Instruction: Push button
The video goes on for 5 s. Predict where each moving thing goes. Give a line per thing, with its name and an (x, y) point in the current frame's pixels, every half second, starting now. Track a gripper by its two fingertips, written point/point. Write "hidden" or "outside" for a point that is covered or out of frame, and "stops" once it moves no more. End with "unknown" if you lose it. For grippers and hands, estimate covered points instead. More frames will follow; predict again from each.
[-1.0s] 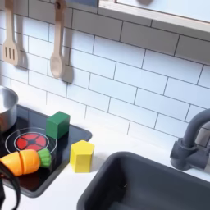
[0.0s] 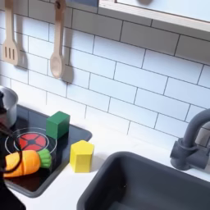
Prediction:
black robot gripper: outside outside outside (10, 66)/(10, 58) (17, 42)/(18, 35) outside outside outside outside outside outside

